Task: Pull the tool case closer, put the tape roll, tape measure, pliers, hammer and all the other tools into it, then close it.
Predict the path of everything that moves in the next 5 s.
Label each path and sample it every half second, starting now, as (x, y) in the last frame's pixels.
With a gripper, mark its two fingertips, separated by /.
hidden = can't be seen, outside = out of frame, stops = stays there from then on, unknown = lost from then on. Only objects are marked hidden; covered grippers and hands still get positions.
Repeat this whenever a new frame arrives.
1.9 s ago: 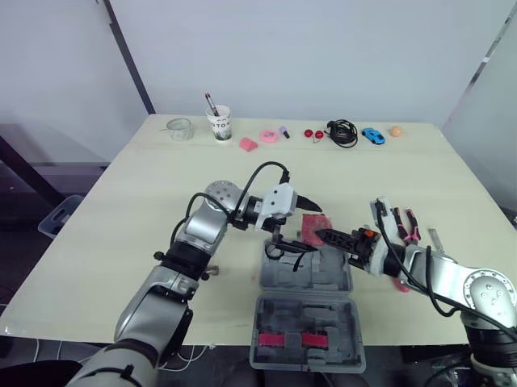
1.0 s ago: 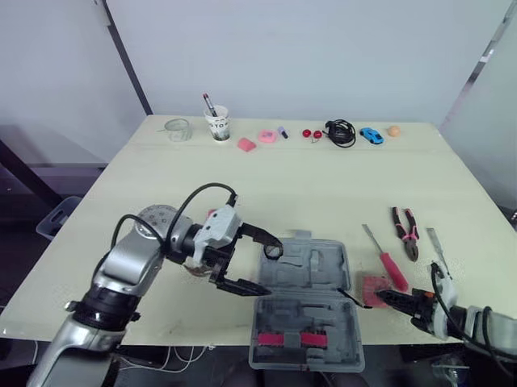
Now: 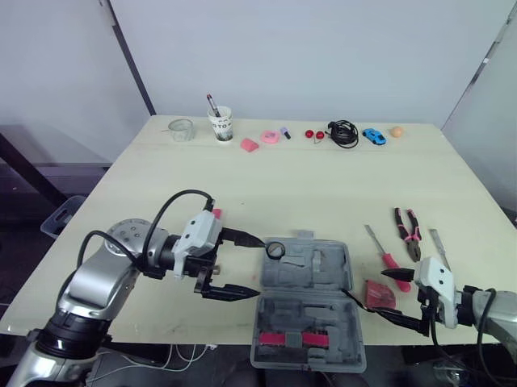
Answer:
pink tape measure: (380, 295) (380, 296) (381, 298) (378, 289) (359, 254) (347, 257) (337, 258) (332, 256) (330, 253) stops
left gripper: (266, 245)/(261, 293) (250, 251)/(247, 299) (250, 252)/(247, 300) (250, 248)/(248, 296) (249, 242)/(251, 286) (243, 240)/(247, 282) (237, 238)/(244, 279) (237, 239)/(243, 280) (240, 239)/(246, 280) stops
right gripper: (380, 273)/(372, 309) (379, 280)/(370, 313) (377, 283)/(369, 315) (374, 275)/(364, 302) (354, 241)/(347, 267) (342, 246)/(336, 269) (332, 250)/(327, 270) (329, 245)/(326, 269) (326, 233)/(323, 259) (320, 241)/(317, 252) (321, 244)/(318, 255)

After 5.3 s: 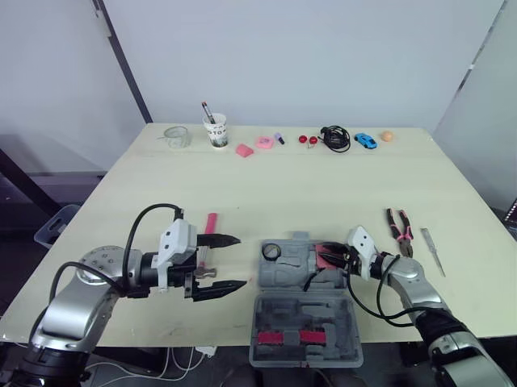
pink and black pliers: (403, 232) (403, 232) (403, 232) (403, 232) (403, 232) (403, 232) (403, 232) (400, 227) (394, 219) (375, 218) (315, 249)
left gripper: (241, 241)/(247, 282) (219, 236)/(234, 268) (197, 247)/(217, 274) (176, 257)/(199, 280) (154, 268)/(182, 285) (196, 251)/(214, 279) (237, 234)/(246, 273) (253, 228)/(257, 271) (252, 228)/(256, 271) (248, 231)/(250, 274) (233, 241)/(231, 285)
right gripper: (321, 244)/(317, 254) (341, 218)/(334, 226) (379, 241)/(364, 249) (417, 263)/(393, 272) (456, 286)/(422, 295) (433, 265)/(408, 273) (410, 244)/(393, 250) (400, 231)/(389, 237) (400, 225)/(391, 231) (386, 224)/(381, 233) (332, 247)/(329, 260)

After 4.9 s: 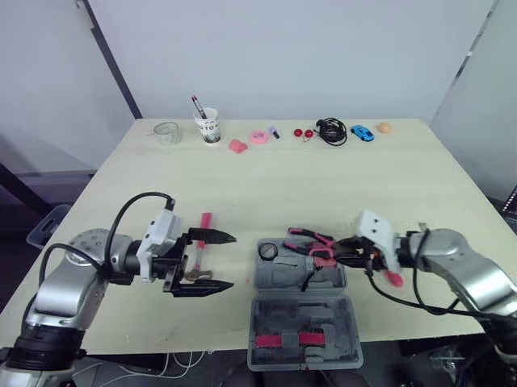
pink and black pliers: (318, 244) (304, 266) (296, 273) stops
left gripper: (237, 240)/(234, 284) (221, 245)/(218, 288) (219, 244)/(217, 286) (227, 245)/(225, 286) (228, 247)/(225, 287) (229, 247)/(226, 287) (229, 250)/(226, 291) (229, 250)/(228, 291) (229, 252)/(234, 289) (196, 262)/(213, 289) (165, 280)/(188, 299)
right gripper: (334, 244)/(332, 256) (320, 260)/(317, 273) (311, 267)/(309, 278) (309, 268)/(308, 285) (292, 255)/(291, 272) (295, 270)/(294, 274) (295, 273)/(294, 277) (295, 275)/(294, 278) (313, 252)/(312, 256) (399, 254)/(380, 268) (454, 286)/(426, 297)

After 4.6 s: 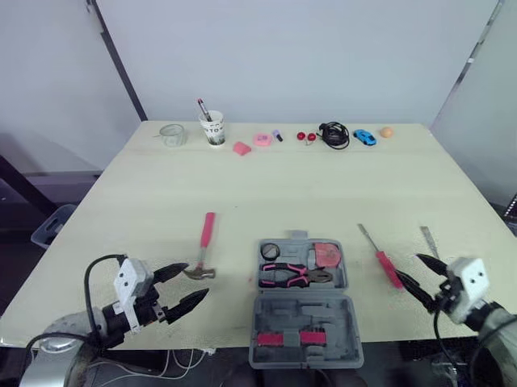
left gripper: (189, 264)/(209, 289) (158, 283)/(183, 302) (166, 278)/(189, 300) (210, 269)/(223, 302) (236, 290)/(239, 299) (245, 298)/(245, 300) (255, 296)/(255, 298) (258, 294)/(258, 297) (263, 292)/(262, 294) (265, 290)/(265, 293) (266, 285)/(266, 287)
right gripper: (416, 255)/(394, 270) (463, 293)/(433, 303) (456, 292)/(426, 306) (409, 277)/(388, 303) (369, 289)/(365, 297) (350, 292)/(350, 294) (345, 292)/(345, 294) (344, 293)/(344, 295) (343, 293)/(343, 295) (343, 293)/(343, 295) (343, 288)/(343, 290)

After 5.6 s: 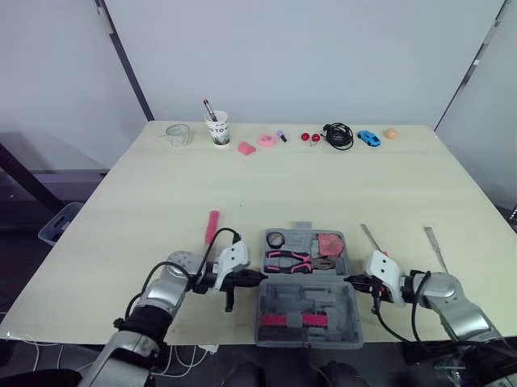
pink tape measure: (330, 245) (329, 240) (327, 234) stops
pink and black pliers: (299, 263) (297, 257) (296, 251) stops
grey tool case: (308, 286) (306, 280) (303, 273) stops
left gripper: (268, 276)/(267, 278) (267, 270)/(266, 272) (266, 263)/(265, 265) stops
right gripper: (343, 279)/(343, 281) (341, 273)/(341, 274) (338, 266)/(338, 268) stops

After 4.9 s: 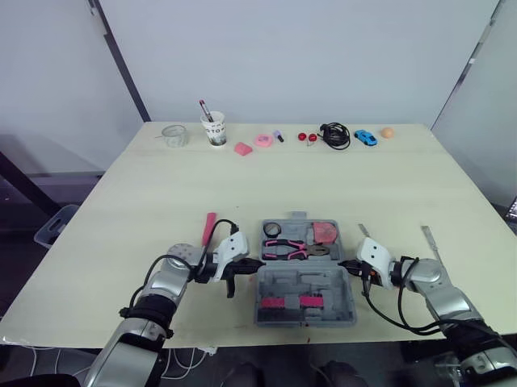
left gripper: (266, 263)/(265, 264) (263, 265)/(263, 267) (258, 269)/(257, 271) (233, 265)/(233, 267) (187, 273)/(196, 279) (158, 285)/(180, 302) (175, 264)/(196, 290) (216, 246)/(225, 285) (237, 244)/(242, 288) (240, 241)/(245, 286) (242, 239)/(246, 285)
right gripper: (338, 263)/(338, 264) (341, 263)/(341, 265) (348, 261)/(348, 263) (380, 256)/(380, 258) (439, 268)/(424, 274) (481, 290)/(445, 300) (476, 278)/(440, 286) (455, 248)/(424, 256) (443, 235)/(415, 248) (440, 234)/(415, 245) (435, 238)/(421, 246)

